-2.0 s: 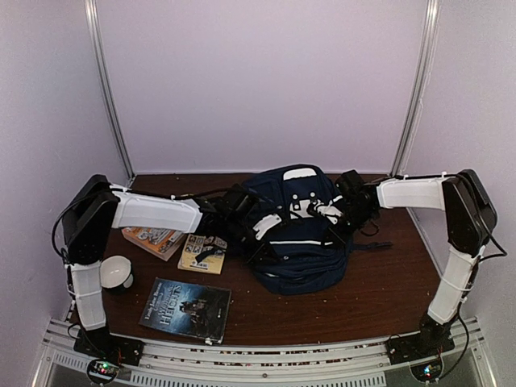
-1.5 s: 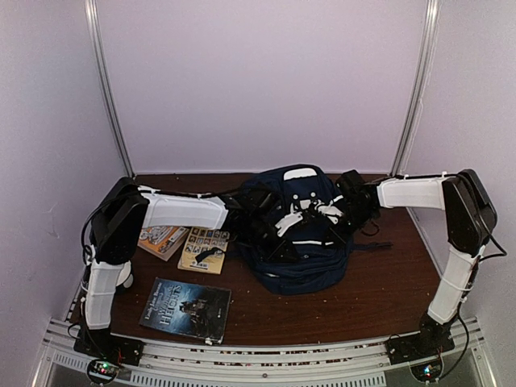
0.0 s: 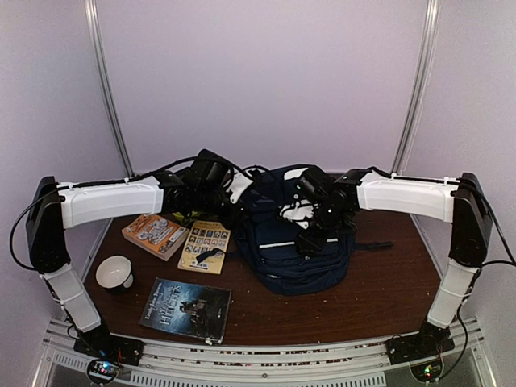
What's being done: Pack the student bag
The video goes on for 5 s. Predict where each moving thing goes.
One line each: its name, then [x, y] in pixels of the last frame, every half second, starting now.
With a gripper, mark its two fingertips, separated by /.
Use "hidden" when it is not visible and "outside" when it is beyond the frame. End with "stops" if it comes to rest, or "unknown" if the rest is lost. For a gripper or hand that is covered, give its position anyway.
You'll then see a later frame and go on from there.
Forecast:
robot's left gripper: [244, 209]/[251, 217] [243, 208]/[251, 216] [243, 209]/[251, 216] [243, 208]/[250, 216] [242, 208]/[250, 216] [242, 208]/[250, 216] [244, 209]/[251, 217] [248, 222]/[255, 229] [251, 221]/[258, 228] [264, 217]/[272, 226] [281, 236]/[287, 250]
robot's right gripper: [299, 252]/[306, 239] [293, 260]/[301, 243] [310, 264]/[318, 246] [322, 262]/[327, 251] [323, 265]/[327, 260] [317, 265]/[325, 256] [307, 259]/[314, 253] [310, 252]/[315, 248] [308, 244]/[310, 242] [310, 240]/[310, 239] [309, 247]/[309, 247]

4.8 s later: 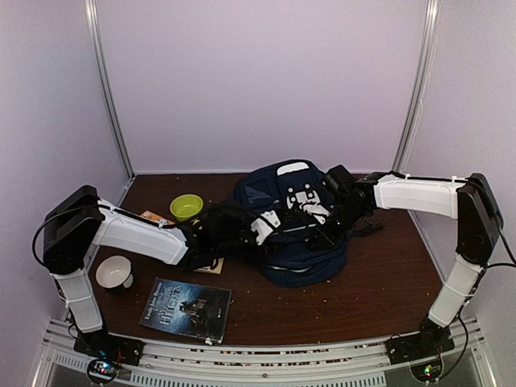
navy blue backpack: [292, 223] [292, 225] [293, 226] [296, 227] [299, 229] [303, 229] stops
robot's left gripper: [280, 231]/[286, 244] [284, 236]/[289, 248] [289, 243]/[289, 243] [287, 246]/[287, 247] [284, 242]/[284, 244] [280, 225]/[284, 242] [312, 240]/[314, 254] [315, 248]/[315, 249] [315, 248]/[315, 248] [313, 243]/[314, 250] [284, 211]/[290, 225]
robot's right gripper: [309, 248]/[310, 247] [307, 248]/[308, 248] [316, 250]/[316, 249] [344, 243]/[345, 243] [350, 247]/[350, 246] [344, 254]/[344, 253] [341, 255]/[341, 255] [342, 255]/[342, 254] [346, 246]/[346, 246] [347, 244]/[351, 241] [358, 231]/[363, 225]

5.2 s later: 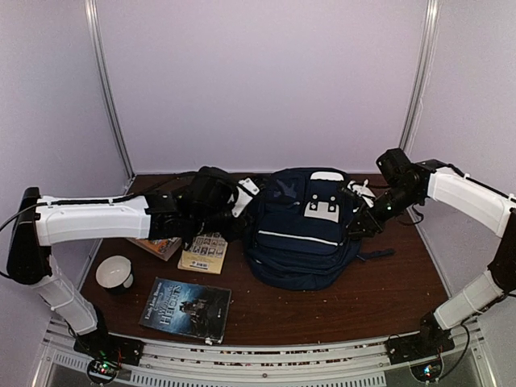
dark blue Wuthering Heights book: [186, 310] [186, 310] [186, 310] [186, 310] [190, 311] [191, 311] [198, 310] [210, 308] [212, 307] [214, 304] [216, 302]
yellow paperback book: [205, 247] [205, 247] [205, 247] [205, 247] [206, 246] [206, 246] [208, 245] [217, 240] stops
robot's left gripper: [237, 206]/[250, 220] [174, 266]/[196, 271] [162, 308]/[184, 306] [165, 307]/[187, 306] [161, 296]/[185, 293] [152, 315]/[175, 307] [160, 309]/[183, 303] [171, 284]/[195, 282] [170, 304]/[192, 296] [179, 297]/[199, 288] [185, 298]/[201, 286]
robot's right gripper: [345, 235]/[349, 227] [276, 262]/[277, 252] [229, 293]/[233, 283] [223, 297]/[226, 293] [241, 310]/[242, 309] [235, 296]/[238, 291] [230, 302]/[232, 299] [248, 314]/[250, 311] [239, 301]/[243, 297] [243, 305]/[245, 304] [245, 304]/[247, 304]

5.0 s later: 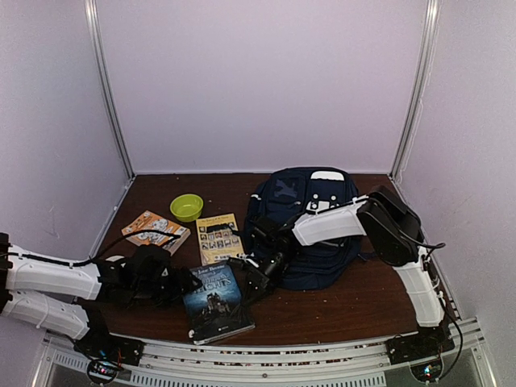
dark blue Wuthering Heights book: [216, 302] [218, 298] [214, 291] [214, 268] [232, 261] [245, 261] [254, 263] [261, 256] [263, 253] [265, 256] [264, 266]
robot's left gripper: [185, 297]/[202, 285] [193, 292]/[204, 282] [192, 281]/[194, 279] [192, 252]/[195, 252] [222, 240]/[224, 242] [227, 241]/[228, 244] [230, 235]/[233, 248] [231, 252]/[234, 266] [220, 235]/[226, 258] [240, 260]/[241, 268] [243, 274]/[244, 276]
robot's right gripper: [246, 304]/[247, 304] [249, 304]/[249, 304] [250, 302]/[251, 302] [268, 230]/[273, 222] [282, 224]/[279, 204] [278, 248]/[273, 240] [282, 244]/[281, 242] [289, 236]/[288, 234] [292, 233]/[291, 230] [293, 232]/[292, 230] [303, 222]/[297, 207]

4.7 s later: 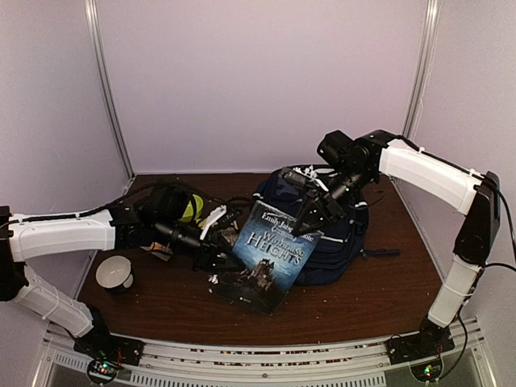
navy blue backpack: [308, 224] [308, 224] [308, 224] [308, 224] [308, 223] [310, 222] [318, 221] [325, 222] stops
dark blue Wuthering Heights book: [266, 258] [263, 272] [238, 284] [231, 286] [241, 286] [268, 277] [299, 258] [303, 253] stops
robot's left gripper: [243, 264]/[243, 267] [242, 275]/[243, 277] [221, 284]/[224, 284] [212, 287]/[215, 287] [213, 290]/[215, 290] [255, 275]/[257, 274] [287, 258]/[289, 257] [282, 251]/[293, 247] [251, 251]/[273, 258] [247, 245]/[259, 266] [284, 269]/[283, 290]
robot's right gripper: [294, 232]/[293, 230] [317, 210]/[319, 184] [319, 265]/[318, 252] [314, 269]/[314, 260] [318, 233]/[318, 233] [325, 201]/[325, 201] [332, 205]/[332, 205] [337, 216]/[337, 216] stops

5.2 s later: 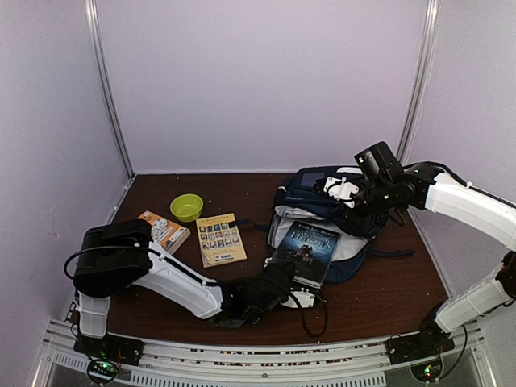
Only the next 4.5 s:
dark blue Wuthering Heights book: [303, 253] [308, 247] [306, 242] [306, 235] [310, 231] [310, 231] [311, 236] [313, 240] stops
robot's left gripper: [293, 265]/[292, 281] [303, 263]/[302, 266] [302, 255]/[302, 259] [306, 242]/[305, 246] [319, 229]/[319, 234] [313, 227]/[312, 246] [313, 228]/[317, 249] [305, 251]/[307, 267] [311, 252]/[312, 262] [315, 256]/[315, 267]
robot's right gripper: [335, 214]/[335, 214] [333, 212]/[333, 212] [331, 210]/[331, 210] [330, 214]/[330, 214] [328, 216]/[328, 216] [329, 216]/[329, 216] [330, 218]/[330, 218] stops

